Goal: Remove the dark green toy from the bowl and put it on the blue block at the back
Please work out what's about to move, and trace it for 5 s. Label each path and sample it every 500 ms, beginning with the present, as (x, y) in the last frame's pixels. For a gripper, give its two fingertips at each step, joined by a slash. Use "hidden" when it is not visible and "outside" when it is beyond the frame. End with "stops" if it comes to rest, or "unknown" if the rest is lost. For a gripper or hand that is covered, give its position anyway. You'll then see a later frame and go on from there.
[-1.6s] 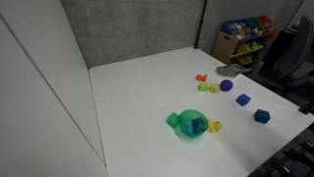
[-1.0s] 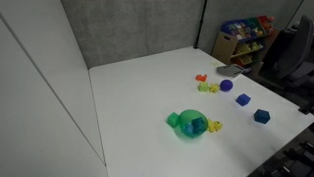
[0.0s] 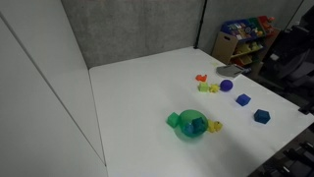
gripper: (281, 66)/(267, 68) (245, 82)/(230, 86) (233, 98)/(217, 103) (228, 107)/(212, 114) (222, 113)/(208, 120) (219, 117)/(205, 124) (214, 116)/(202, 124) (209, 113)/(200, 124) (205, 115)/(199, 127) (200, 115)/(196, 128) (199, 117)/(195, 131)

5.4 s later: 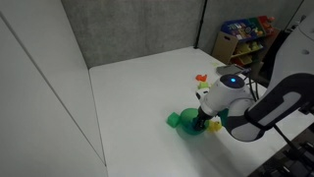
dark green toy: (198, 124) (199, 122) (199, 107) (215, 100) (232, 92) (243, 88) (245, 89) (246, 91) (247, 91) (248, 93) (249, 94)
gripper: (199, 118)/(196, 128) (196, 117)/(194, 121) (197, 102)/(194, 106) (216, 87)/(212, 89) (231, 84)/(227, 86) (246, 86)/(241, 88) (251, 87)/(247, 89) (249, 89)/(245, 91) (247, 89)/(243, 90) (250, 89)/(241, 91) (252, 88)/(238, 91)

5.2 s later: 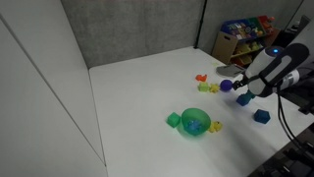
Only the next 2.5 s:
gripper: (249, 86)/(235, 90) (243, 83)/(229, 86) (247, 81)/(233, 84) (256, 76)/(240, 79) (269, 68)/(253, 72) (290, 54)/(277, 57)

